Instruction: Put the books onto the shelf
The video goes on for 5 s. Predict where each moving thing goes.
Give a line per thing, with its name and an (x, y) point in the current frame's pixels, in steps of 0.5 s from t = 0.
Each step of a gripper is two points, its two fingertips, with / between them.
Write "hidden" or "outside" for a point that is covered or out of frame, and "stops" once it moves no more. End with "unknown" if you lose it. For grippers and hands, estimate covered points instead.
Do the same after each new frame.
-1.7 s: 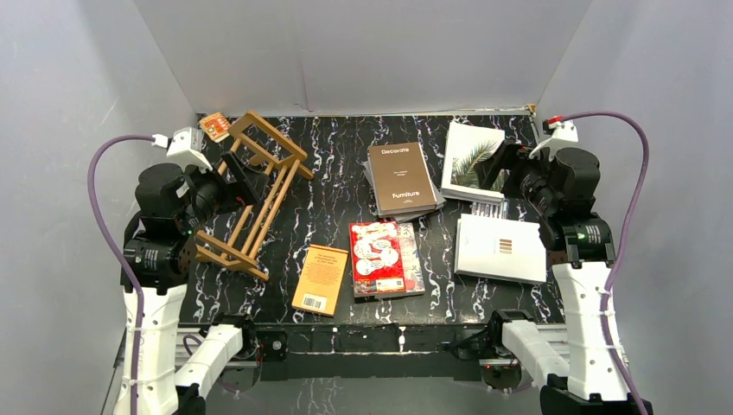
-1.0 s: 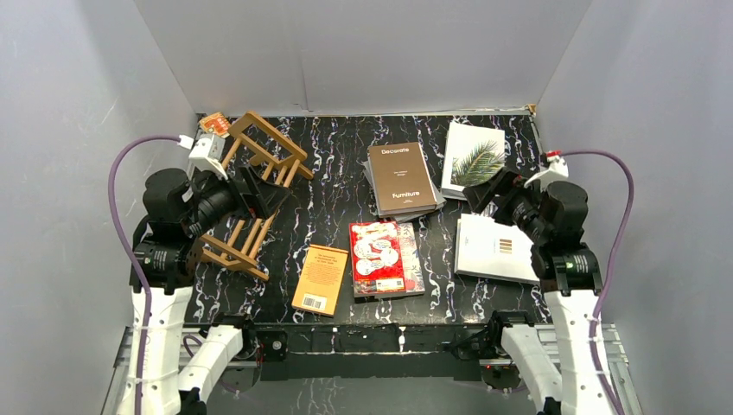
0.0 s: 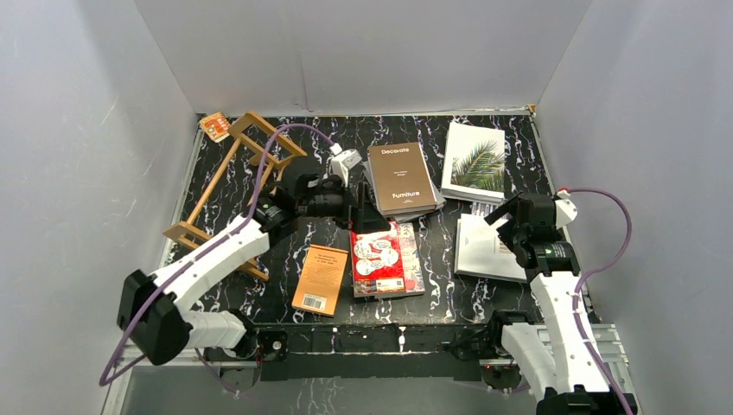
white Afternoon tea book: (500, 249) (500, 249) (500, 249) (500, 249) (500, 249) (500, 249) (496, 244) (486, 226) (481, 215) stops
robot's left gripper: (372, 218)/(390, 225) (394, 221)/(413, 226) (431, 233)/(452, 231) (446, 249)/(460, 247) (454, 245)/(463, 244) (461, 246)/(463, 245) (455, 235)/(456, 234) (446, 208)/(447, 208) stops
robot's right gripper: (493, 217)/(516, 242) (515, 220)/(534, 249) (512, 232)/(529, 259) (503, 243)/(516, 262) (497, 246)/(509, 265) (496, 244)/(508, 263) (489, 241)/(503, 263) (474, 238)/(487, 265) (467, 233)/(473, 259) (472, 223)/(475, 249) (481, 225)/(481, 251)

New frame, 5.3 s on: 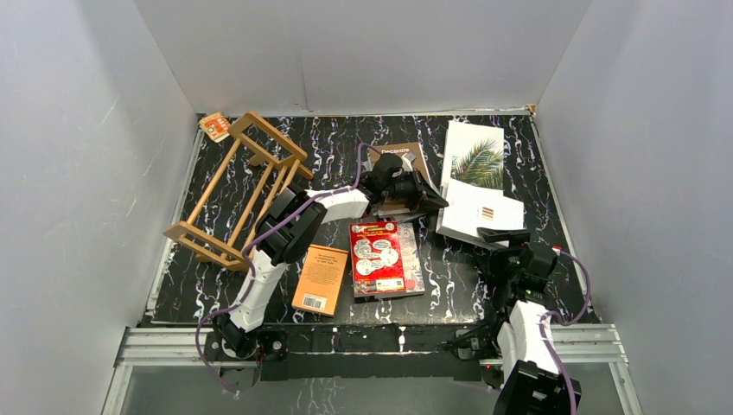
white Afternoon tea book: (480, 214) (482, 213) (487, 208) (491, 201) (495, 195) (476, 178) (447, 176) (427, 184) (429, 180) (404, 161) (340, 143)
robot's left gripper: (447, 205)/(447, 205) (447, 205)/(448, 205) (446, 206)/(447, 206) (443, 209)/(446, 206) (426, 208)/(441, 200) (391, 168)/(412, 160) (400, 176)/(411, 168) (406, 181)/(408, 178) (397, 179)/(403, 172) (274, 143)/(307, 137) (221, 158)/(261, 148)
robot's right gripper: (481, 229)/(480, 255) (490, 220)/(487, 244) (495, 216)/(492, 233) (496, 210)/(497, 223) (506, 194)/(511, 206) (488, 173)/(495, 180) (463, 174)/(465, 178) (450, 177)/(450, 182) (439, 177)/(440, 180) (405, 147)/(411, 145) (325, 120)/(334, 112)

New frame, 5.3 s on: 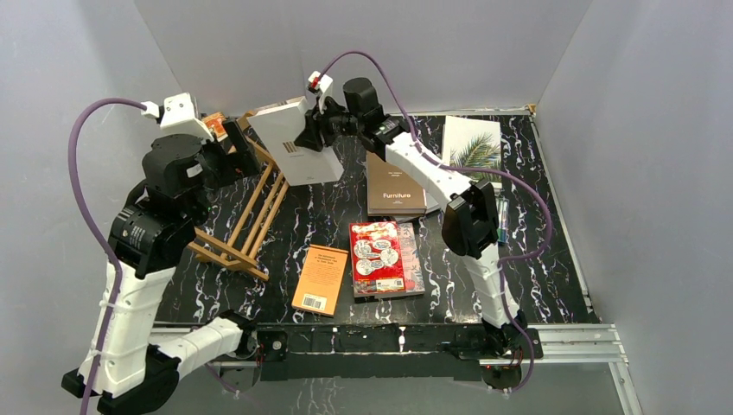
white Afternoon tea book: (294, 142) (289, 141) (281, 144) (267, 148) (258, 146) stops
robot's left gripper: (207, 156)/(250, 145) (221, 158)/(261, 144) (203, 160)/(234, 140) (209, 173)/(228, 153) (223, 177)/(239, 159) (231, 173)/(245, 157) (239, 175)/(250, 160) (248, 169)/(255, 156) (248, 165)/(256, 153) (244, 169)/(255, 155) (238, 173)/(260, 156)
robot's right gripper: (294, 142)/(301, 133) (287, 142)/(293, 131) (279, 149)/(285, 138) (274, 154)/(283, 138) (280, 154)/(289, 142) (287, 161)/(302, 146) (323, 154)/(342, 145) (358, 196)/(379, 191) (376, 208)/(398, 207) (400, 213)/(428, 213) (414, 210)/(444, 217)

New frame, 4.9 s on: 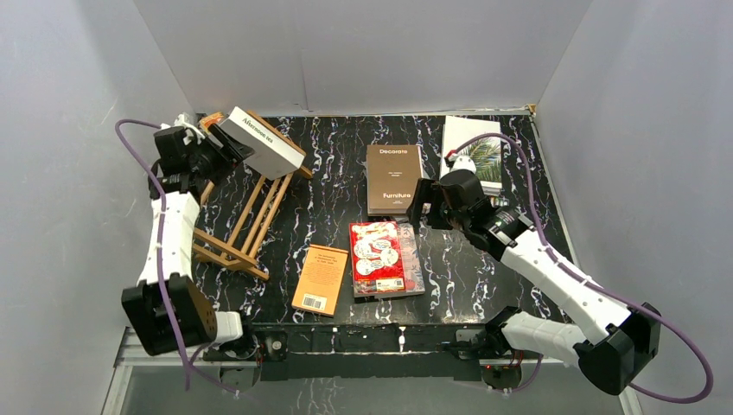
brown Decorate Furniture book: (395, 180) (395, 180) (395, 180) (395, 180) (395, 180) (396, 186) (398, 193) (395, 204) (390, 219) stops
robot's left gripper: (236, 166)/(251, 151) (265, 173)/(289, 162) (329, 194)/(353, 188) (351, 195)/(372, 184) (365, 203)/(382, 190) (375, 205)/(384, 198) (377, 207)/(384, 201) (366, 227)/(371, 221) (362, 238)/(368, 232) (363, 239)/(368, 233) (352, 232)/(365, 220)
robot's right gripper: (408, 211)/(438, 214) (423, 202)/(452, 213) (429, 197)/(450, 211) (423, 198)/(442, 209) (421, 200)/(439, 209) (419, 205)/(433, 214) (419, 204)/(434, 214) (425, 222)/(439, 234) (414, 221)/(425, 236) (406, 216)/(410, 226) (406, 216)/(407, 222)

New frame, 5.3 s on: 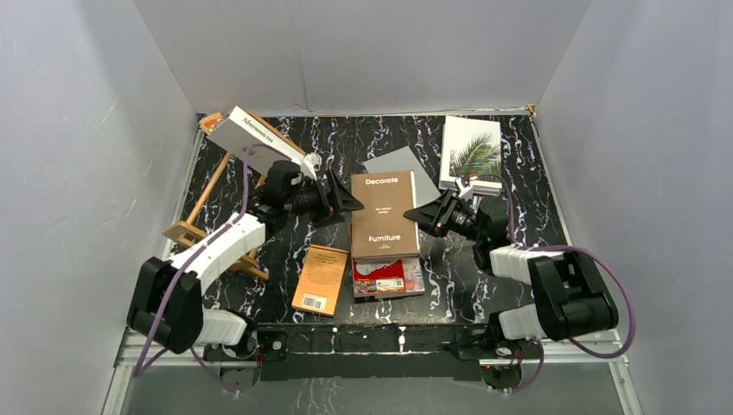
brown Decorate Furniture book: (384, 216) (361, 193) (319, 165) (271, 135) (251, 133) (252, 142) (253, 150) stops
robot's left gripper: (345, 219)/(362, 207) (327, 216)/(351, 207) (254, 146)/(290, 139) (165, 133)/(209, 123) (166, 147)/(212, 136) (168, 152)/(214, 141) (178, 155)/(225, 145) (187, 158)/(233, 149) (196, 159)/(242, 152) (225, 169)/(268, 168) (311, 188)/(339, 188)
robot's right gripper: (405, 212)/(407, 218) (406, 208)/(410, 213) (375, 181)/(383, 182) (306, 149)/(315, 143) (279, 137)/(287, 127) (266, 146)/(272, 135) (262, 154)/(268, 143) (264, 154)/(271, 140) (268, 164)/(278, 148) (310, 166)/(329, 152) (411, 189)/(434, 194)

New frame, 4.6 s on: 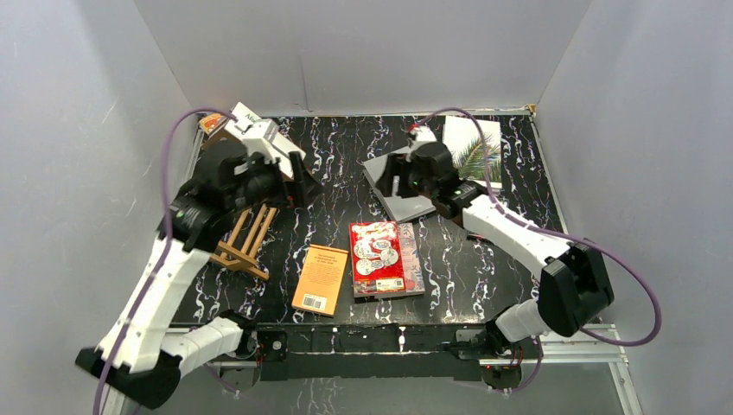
robot's left gripper: (291, 186)/(322, 188) (326, 193)/(349, 192) (346, 208)/(367, 209) (371, 206)/(392, 208) (384, 195)/(409, 197) (413, 160)/(439, 161) (427, 171)/(446, 168) (437, 175)/(444, 173) (438, 176)/(439, 175) stops
robot's right gripper: (376, 184)/(397, 182) (471, 177)/(492, 192) (505, 179)/(522, 198) (491, 170)/(509, 188) (482, 170)/(501, 185) (480, 171)/(498, 185) (481, 174)/(499, 187) (478, 174)/(495, 187) (476, 174)/(493, 187) (487, 168)/(505, 182) (498, 170)/(518, 187)

